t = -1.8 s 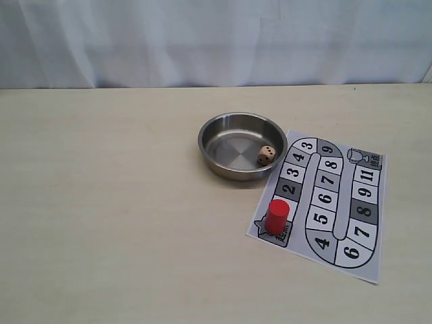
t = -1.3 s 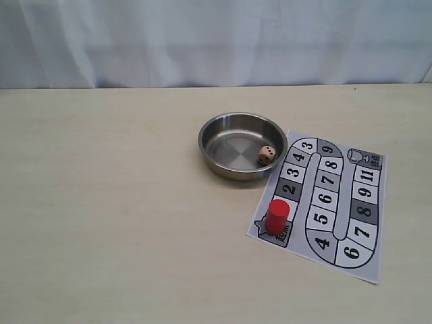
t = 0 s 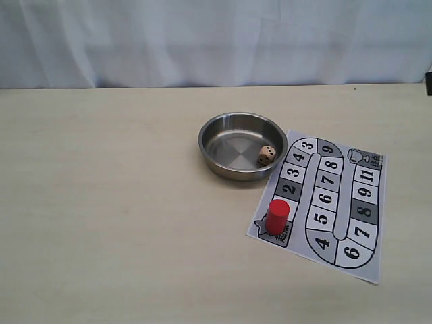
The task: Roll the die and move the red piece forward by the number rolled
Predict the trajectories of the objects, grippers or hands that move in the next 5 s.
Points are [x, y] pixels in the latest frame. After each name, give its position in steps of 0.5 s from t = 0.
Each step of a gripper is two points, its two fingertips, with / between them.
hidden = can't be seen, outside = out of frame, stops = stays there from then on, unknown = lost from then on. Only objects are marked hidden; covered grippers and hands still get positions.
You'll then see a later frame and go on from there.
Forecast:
wooden die: [267, 155] [267, 155] [267, 155] [267, 155] [267, 155] [267, 155] [267, 155] [267, 155] [267, 156] [257, 148] [270, 131]
robot's right gripper: outside [351, 87]/[354, 86] [303, 108]/[325, 99] [260, 126]/[278, 116] [253, 148]/[269, 138] [251, 152]/[267, 140] [249, 157]/[269, 142] [249, 163]/[269, 148] [252, 161]/[266, 150] [243, 153]/[256, 146] [248, 124]/[263, 119]

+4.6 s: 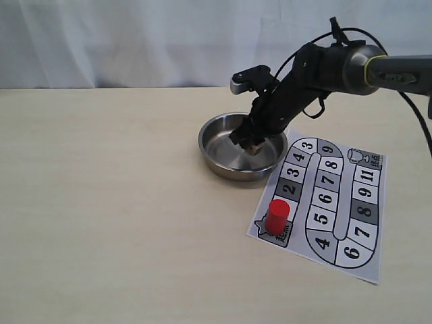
wooden die: [254, 145] [280, 129] [362, 149] hidden [320, 189] [268, 194] stops
robot's right gripper: [241, 145]/[254, 138] [265, 124]/[281, 119] [352, 146]/[371, 142] [430, 146]/outside [354, 154]/[396, 158] [368, 160]/[414, 161] [381, 145]/[383, 145] [314, 152]/[316, 151] [294, 170]/[295, 168] [294, 195]/[295, 194] [291, 195]/[292, 193]

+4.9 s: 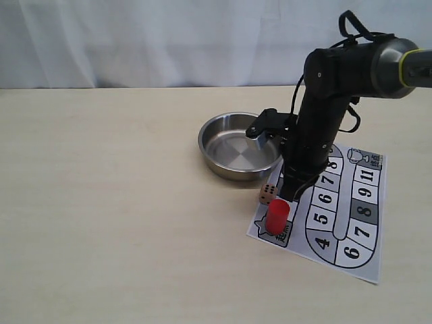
red cylindrical game piece: [277, 217] [277, 217] [277, 217] [277, 217] [277, 217] [277, 217] [277, 217] [284, 216] [295, 200] [295, 189] [295, 184]
robot's right gripper: [292, 196]/[293, 194] [291, 195]/[292, 193] [299, 179]/[300, 178] [265, 198]/[292, 181] [266, 214]/[291, 199] [261, 218]/[286, 199] [263, 230]/[287, 211] [270, 227]/[285, 214] [286, 209]/[301, 195] [277, 212]/[293, 200] [289, 186]/[306, 176]

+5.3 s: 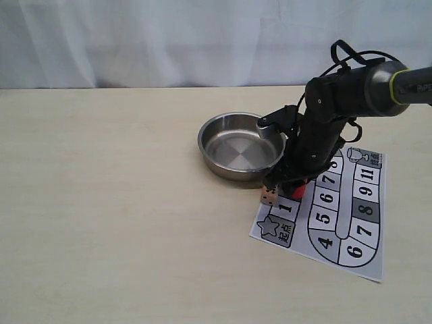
red cylindrical game piece: [296, 184] [298, 168] [298, 158] [301, 151] [306, 142] [311, 134] [320, 126] [326, 133] [332, 140] stops
robot's right gripper: [286, 192]/[302, 182] [290, 164]/[308, 157] [287, 172]/[304, 165] [294, 144]/[313, 139] [293, 149]/[312, 143] [301, 139]/[319, 135] [311, 128]/[330, 124] [325, 146]/[343, 144] [323, 146]/[343, 144] [321, 136]/[355, 133] [359, 141]/[362, 140]

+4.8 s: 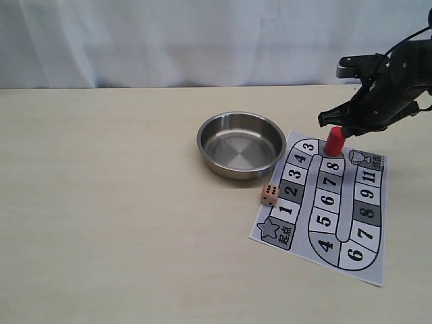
robot's right gripper: [344, 132]/[355, 131] [373, 161]/[375, 160] [374, 172]/[377, 171] [416, 128]/[419, 128] outside outside outside outside outside stops

